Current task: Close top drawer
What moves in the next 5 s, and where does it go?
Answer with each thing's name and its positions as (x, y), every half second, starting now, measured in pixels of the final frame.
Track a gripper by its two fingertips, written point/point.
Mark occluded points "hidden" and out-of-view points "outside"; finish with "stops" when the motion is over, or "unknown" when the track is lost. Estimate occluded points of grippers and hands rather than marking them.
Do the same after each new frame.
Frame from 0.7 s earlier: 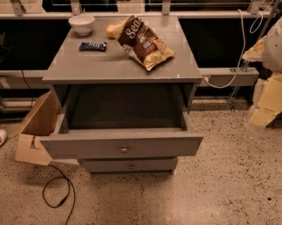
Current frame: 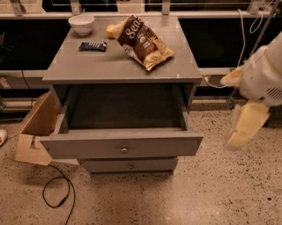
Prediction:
gray wooden drawer: (124, 122) (124, 122) (124, 122) (124, 122) (124, 122) (124, 121) (124, 118) (124, 118) (124, 116) (124, 114) (124, 111)
robot gripper: (221, 82)/(229, 148) (188, 112)/(198, 172) (177, 123)/(187, 181) (178, 147)/(186, 192) (178, 157)/(183, 181) (178, 158)/(180, 164) (174, 152)/(177, 155) (173, 149)/(176, 153) (171, 143)/(174, 147) (169, 136)/(171, 139) (168, 129)/(169, 132)

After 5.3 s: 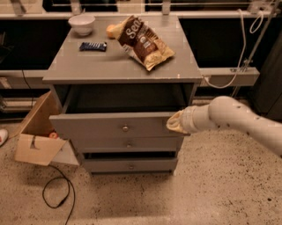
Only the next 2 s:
gray wooden drawer: (125, 109) (125, 107) (125, 105) (125, 104) (126, 102)
robot gripper: (167, 124)/(168, 127) (161, 120)/(162, 123) (158, 117)/(160, 120) (157, 115)/(159, 118) (156, 112)/(158, 116)

